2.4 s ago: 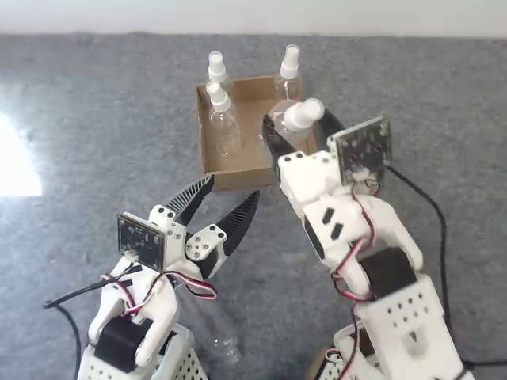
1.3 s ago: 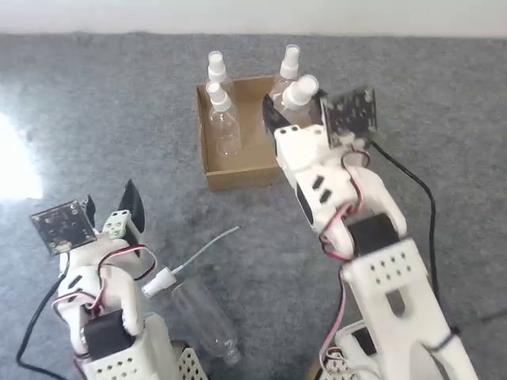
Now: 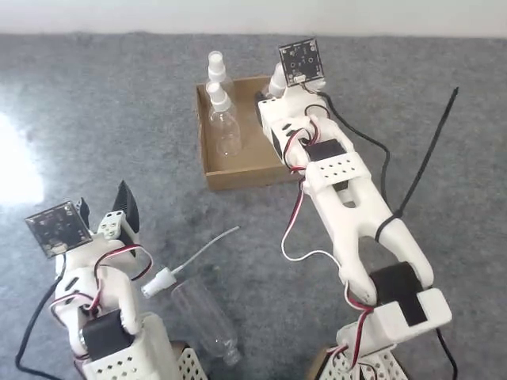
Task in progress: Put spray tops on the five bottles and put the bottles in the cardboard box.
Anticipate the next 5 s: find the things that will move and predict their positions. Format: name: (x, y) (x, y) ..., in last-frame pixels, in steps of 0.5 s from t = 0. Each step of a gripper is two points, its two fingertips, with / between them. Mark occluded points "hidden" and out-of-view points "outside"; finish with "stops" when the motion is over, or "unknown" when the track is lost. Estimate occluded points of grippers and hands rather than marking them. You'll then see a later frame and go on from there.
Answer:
right gripper: (258, 93)/(295, 90) (257, 98)/(292, 94) (254, 103)/(290, 97) (253, 105)/(288, 98) (254, 104)/(288, 97) (254, 106)/(288, 97) (254, 107)/(288, 98) (255, 108)/(288, 99) (255, 110)/(288, 101) (255, 111)/(288, 102) (256, 116)/(290, 107)

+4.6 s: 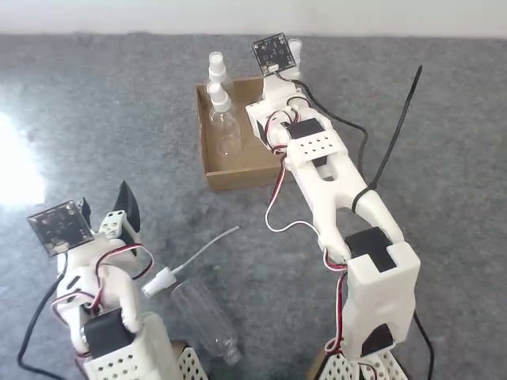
left gripper: (83, 197)/(124, 180) (83, 197)/(124, 180) (83, 197)/(124, 180) (83, 197)/(124, 180) (83, 197)/(124, 180) (83, 197)/(124, 180) (79, 198)/(120, 180) (61, 200)/(101, 179) (54, 203)/(92, 180) (46, 206)/(84, 180) (42, 207)/(78, 180)
right gripper: (255, 112)/(288, 102) (256, 117)/(290, 108) (257, 121)/(291, 112) (257, 126)/(295, 116) (257, 130)/(298, 119) (265, 135)/(305, 123) (267, 160)/(308, 145) (237, 230)/(275, 205) (224, 267)/(258, 240) (210, 303)/(241, 274) (204, 321)/(231, 294)

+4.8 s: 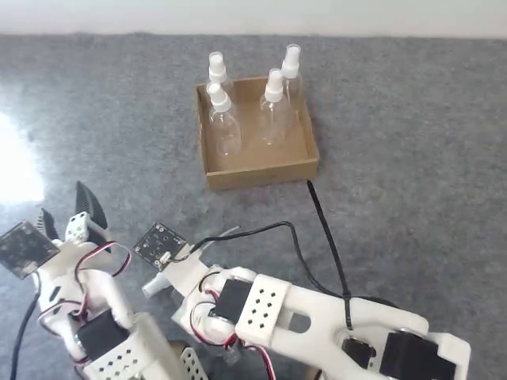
clear uncapped bottle: (206, 320) (215, 306) (223, 290) (223, 272) (228, 241) (244, 234) (255, 216) (264, 206) (286, 200) (307, 202) (313, 204)
right gripper: (202, 325)/(231, 295) (206, 315)/(231, 293) (210, 298)/(238, 277) (206, 271)/(238, 256) (212, 228)/(247, 226) (225, 214)/(264, 214) (238, 191)/(280, 188) (249, 180)/(290, 179) (273, 175)/(312, 178) (298, 178)/(333, 187) (306, 181)/(339, 192)

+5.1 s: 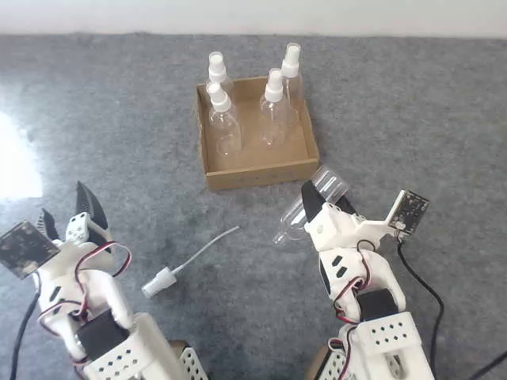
clear uncapped bottle: (313, 204) (309, 215) (326, 211) (326, 211) (326, 211) (326, 211) (326, 211) hidden hidden hidden hidden
right gripper: (306, 181)/(339, 192) (315, 188)/(349, 206) (334, 177)/(342, 180) (331, 195)/(340, 193) (332, 217)/(339, 209) (333, 236)/(345, 210) (315, 251)/(332, 198) (309, 251)/(320, 198) (308, 246)/(311, 200) (308, 241)/(311, 203) (307, 240)/(315, 205)

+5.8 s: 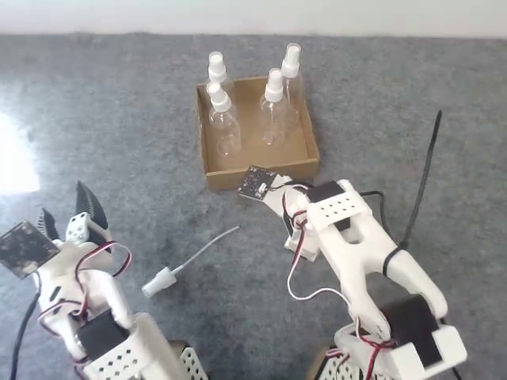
right gripper: (305, 237)/(321, 209) (307, 253)/(314, 217) (314, 258)/(312, 222) (314, 267)/(311, 231) (318, 266)/(314, 231) (312, 268)/(310, 234) (284, 263)/(291, 231) (263, 245)/(288, 220) (253, 229)/(285, 206) (254, 228)/(291, 206) (256, 220)/(294, 202)

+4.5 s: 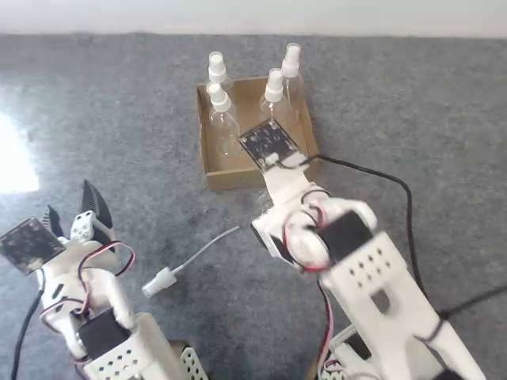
clear uncapped bottle: (274, 220) (277, 218) (279, 217) (280, 216) (280, 215) (285, 210) (291, 205) stops
left gripper: (48, 204)/(85, 179) (44, 199)/(83, 176) (40, 194)/(81, 172) (36, 197)/(81, 177) (32, 204)/(82, 188) (50, 209)/(99, 196) (73, 212)/(120, 204) (103, 229)/(146, 229) (133, 246)/(171, 254) (147, 261)/(178, 275) (153, 260)/(173, 271)
right gripper: (254, 228)/(291, 206) (256, 220)/(294, 202) (258, 212)/(297, 198) (259, 207)/(298, 196) (259, 206)/(298, 194) (264, 201)/(302, 190) (269, 194)/(308, 184) stops

